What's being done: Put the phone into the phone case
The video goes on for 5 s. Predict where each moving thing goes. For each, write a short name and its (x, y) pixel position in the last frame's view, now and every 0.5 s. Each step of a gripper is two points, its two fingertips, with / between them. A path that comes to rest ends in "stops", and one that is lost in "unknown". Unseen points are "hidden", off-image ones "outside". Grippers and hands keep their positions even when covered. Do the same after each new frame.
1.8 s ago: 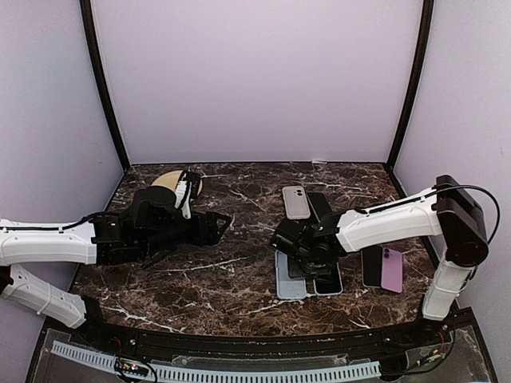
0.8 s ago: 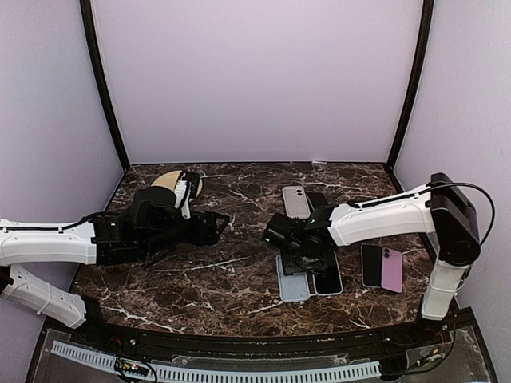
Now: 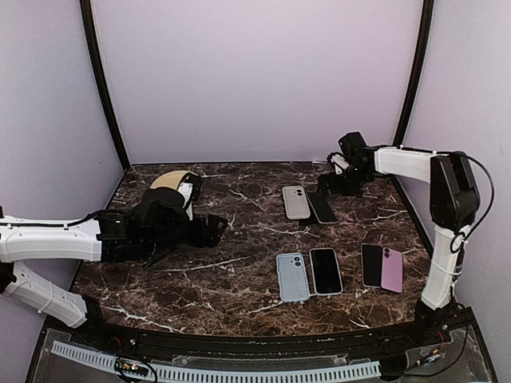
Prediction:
silver-edged phone with black screen: (322, 207) (322, 207) (324, 207) (330, 208) (323, 225) (294, 267) (294, 274) stops
robot's left gripper: (199, 217)/(226, 223) (207, 217)/(235, 225) (207, 219)/(235, 227) (206, 219)/(234, 228) (196, 216)/(224, 224) (188, 220)/(215, 228) stops
robot's right gripper: (317, 195)/(341, 194) (309, 202)/(329, 200) (310, 207)/(329, 202) (317, 208)/(335, 204) (315, 201)/(336, 197) (275, 256)/(302, 252) (281, 265)/(308, 262) (276, 262)/(302, 257) (279, 268)/(305, 263) (281, 269)/(306, 267) (278, 268)/(312, 266)

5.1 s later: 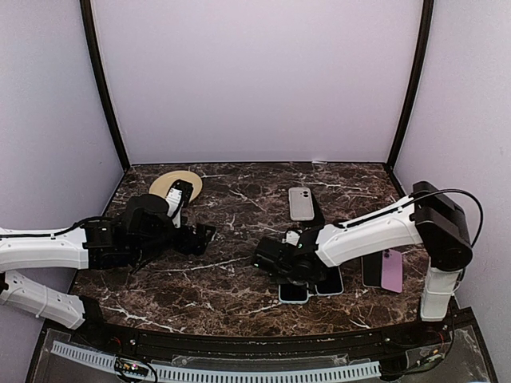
light blue phone case: (292, 278) (292, 278) (292, 279) (292, 280) (285, 259) (271, 217) (266, 201) (266, 199) (261, 205) (261, 219) (263, 221)
silver-edged phone with black screen: (292, 278) (292, 278) (292, 278) (292, 279) (285, 258) (272, 216) (267, 201) (267, 199) (262, 206) (261, 220) (263, 223)
robot's left gripper: (187, 219)/(214, 229) (186, 221)/(214, 231) (186, 221)/(214, 231) (186, 220)/(214, 231) (187, 221)/(214, 232) (222, 199)/(242, 206) (248, 188)/(263, 193) (259, 187)/(262, 189) (259, 191)/(262, 193) (253, 202)/(254, 207) (259, 218)/(258, 224)
robot's right gripper: (279, 268)/(313, 266) (274, 279)/(308, 277) (276, 283)/(308, 279) (279, 286)/(305, 283) (277, 278)/(304, 273) (258, 226)/(286, 217) (251, 210)/(279, 197) (251, 212)/(278, 198) (247, 213)/(281, 193) (276, 210)/(281, 187) (269, 214)/(268, 210)

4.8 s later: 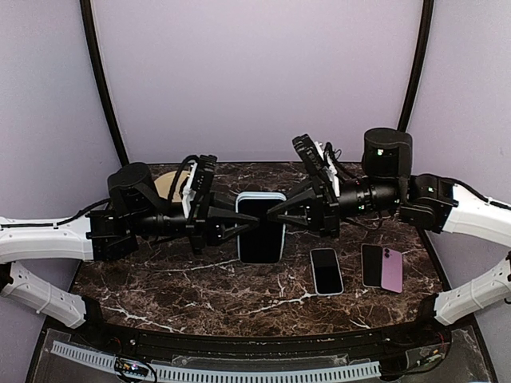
light blue phone case: (261, 227) (266, 212) (267, 198) (257, 183) (251, 176) (259, 189) (264, 201) (265, 205) (265, 209) (265, 211) (266, 214)
silver-edged phone with black screen: (261, 229) (266, 213) (267, 199) (257, 185) (251, 177) (259, 191) (264, 203) (265, 207) (265, 210) stops
robot's left gripper: (258, 217)/(258, 222) (259, 210)/(259, 228) (258, 224)/(258, 228) (250, 201)/(251, 205) (248, 198)/(249, 202) (254, 214)/(255, 218) (257, 221)/(257, 228) (253, 179)/(257, 206) (254, 181)/(255, 184) (255, 190)/(255, 193) (251, 182)/(252, 186)
robot's right gripper: (268, 212)/(268, 209) (275, 200)/(275, 197) (280, 187)/(279, 181) (263, 209)/(263, 195) (265, 202)/(265, 200) (268, 184)/(268, 170) (264, 183)/(264, 179) (264, 190)/(264, 187) (265, 192)/(264, 188) (264, 211)/(264, 201) (269, 217)/(269, 213)

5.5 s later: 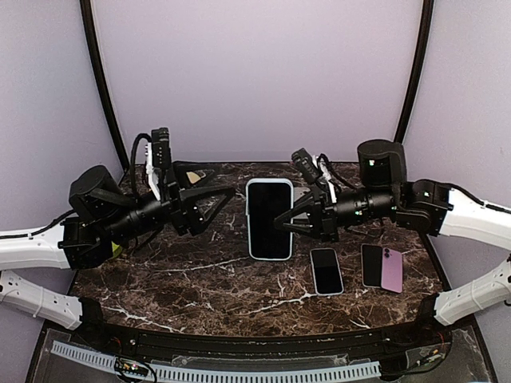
light blue phone case: (270, 219) (273, 255) (282, 265) (284, 269) (284, 270) (285, 270) (288, 271) (292, 274) stops
silver-edged phone with black screen: (270, 219) (273, 255) (282, 265) (284, 269) (284, 270) (285, 270) (288, 271) (292, 273) stops
robot's left gripper: (221, 166)/(234, 188) (196, 177)/(222, 186) (194, 181)/(221, 189) (192, 180)/(218, 187) (193, 180)/(219, 187) (191, 180)/(217, 187) (191, 182)/(217, 189) (191, 184)/(217, 191) (190, 183)/(216, 190) (190, 184)/(216, 191) (192, 190)/(218, 198)
robot's right gripper: (276, 223)/(276, 220) (276, 255)/(278, 255) (284, 264)/(286, 265) (290, 267)/(303, 266) (267, 256)/(299, 250) (271, 263)/(299, 259) (272, 266)/(299, 263) (280, 269)/(306, 267) (277, 270)/(308, 266) (296, 197)/(314, 196) (310, 190)/(324, 189)

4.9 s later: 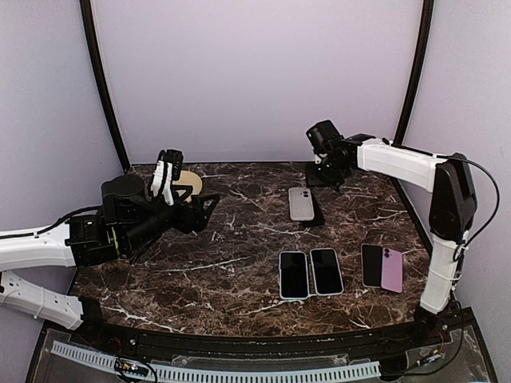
pale grey phone case: (301, 203) (301, 203) (302, 202) (290, 215) (261, 259) (260, 279) stops
pink phone: (392, 270) (392, 270) (392, 270) (392, 270) (392, 270) (392, 270) (392, 270) (392, 270) (392, 270) (388, 270) (377, 272)
robot's left gripper: (192, 189)/(218, 197) (193, 191)/(219, 199) (193, 192)/(219, 200) (191, 192)/(216, 200) (187, 202)/(212, 212) (188, 203)/(212, 213) stops
robot's right gripper: (309, 182)/(324, 181) (310, 200)/(321, 199) (312, 206)/(312, 206) (309, 202)/(309, 202) (273, 262)/(273, 262) (274, 282)/(274, 282) (262, 268)/(284, 266) (349, 245)/(380, 249) (380, 251)/(407, 262) (377, 256)/(400, 265) (365, 258)/(386, 265)

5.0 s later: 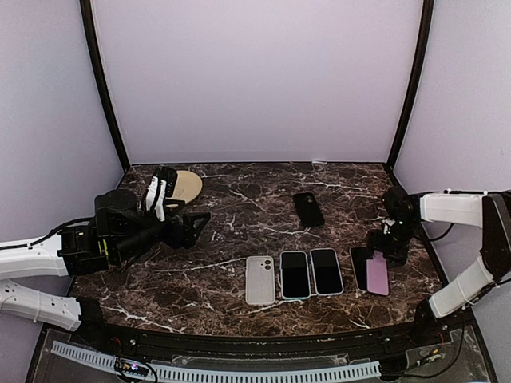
pink phone: (377, 272) (367, 271) (355, 264) (345, 255) (340, 247) (335, 244) (327, 236) (319, 219) (316, 214) (312, 204) (303, 192)
robot's left gripper: (184, 204)/(209, 215) (186, 205)/(211, 217) (201, 213)/(221, 219) (300, 238)/(319, 244) (326, 245)/(342, 252) (330, 248)/(331, 248) (318, 235)/(320, 237) (312, 222)/(314, 225) (308, 226)/(308, 228) (297, 205)/(306, 225) (267, 202)/(283, 237)
robot's right gripper: (365, 258)/(386, 265) (355, 256)/(376, 262) (342, 246)/(362, 251) (336, 233)/(355, 239) (334, 224)/(351, 230) (330, 219)/(346, 225) (327, 206)/(342, 212) (344, 182)/(339, 173) (328, 202)/(323, 194) (317, 189)/(318, 188) (308, 175)/(309, 176)

